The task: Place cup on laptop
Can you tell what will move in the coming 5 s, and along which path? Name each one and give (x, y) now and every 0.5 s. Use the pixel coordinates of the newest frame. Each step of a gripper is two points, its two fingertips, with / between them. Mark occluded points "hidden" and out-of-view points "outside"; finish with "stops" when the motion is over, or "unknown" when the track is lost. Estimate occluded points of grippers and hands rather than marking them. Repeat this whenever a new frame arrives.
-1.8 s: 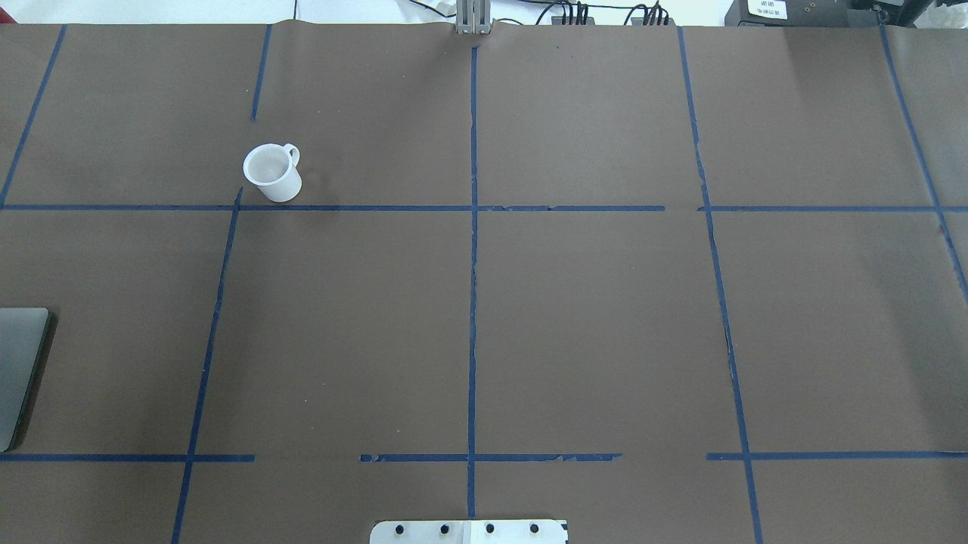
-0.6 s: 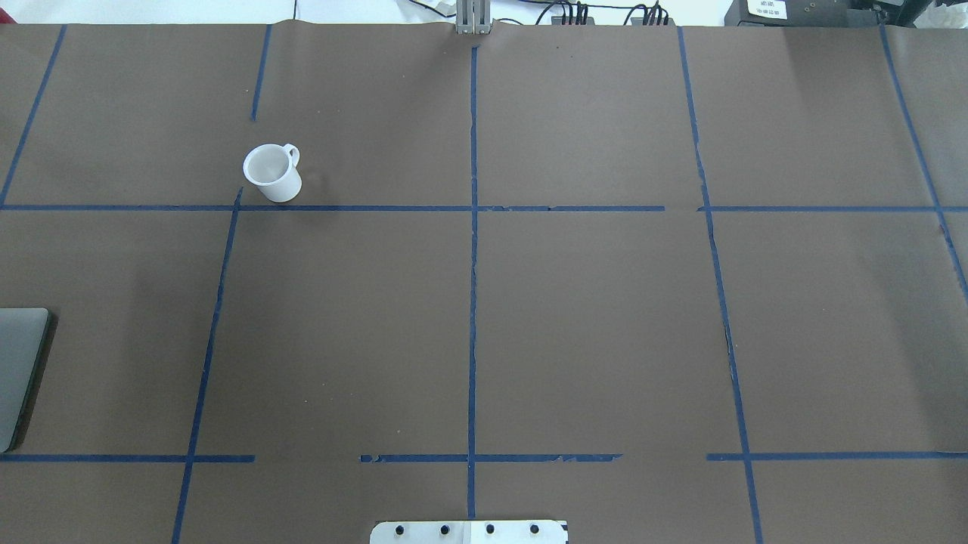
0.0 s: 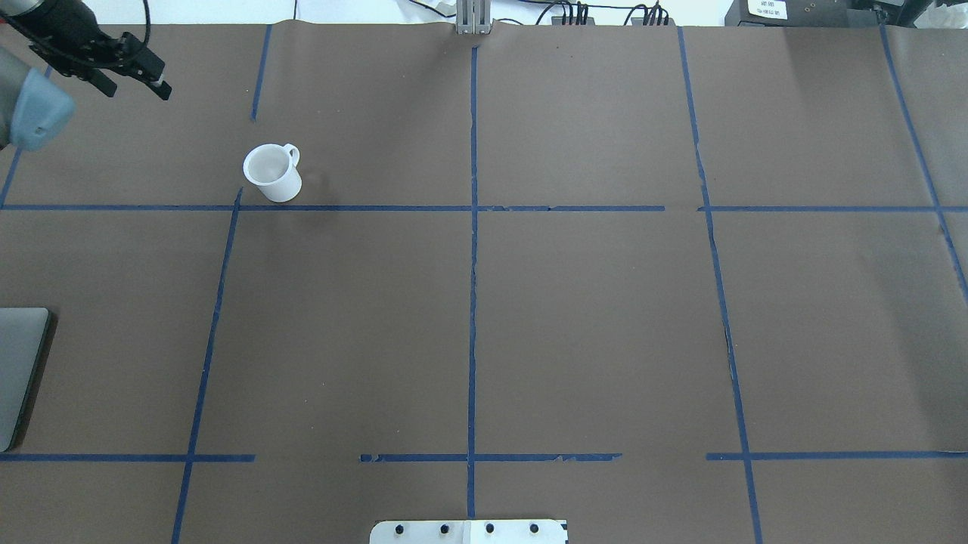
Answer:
white cup: (272, 172) (272, 172) (272, 172) (272, 172) (272, 172) (197, 205) (98, 249) (21, 283) hidden hidden hidden
robot's left gripper: (122, 95)/(171, 96) (245, 108)/(294, 111) (285, 118)/(328, 125) (282, 144)/(323, 151) (287, 155)/(307, 159) (272, 144)/(280, 146) (173, 183)/(182, 185) (9, 271)/(19, 272) outside outside outside

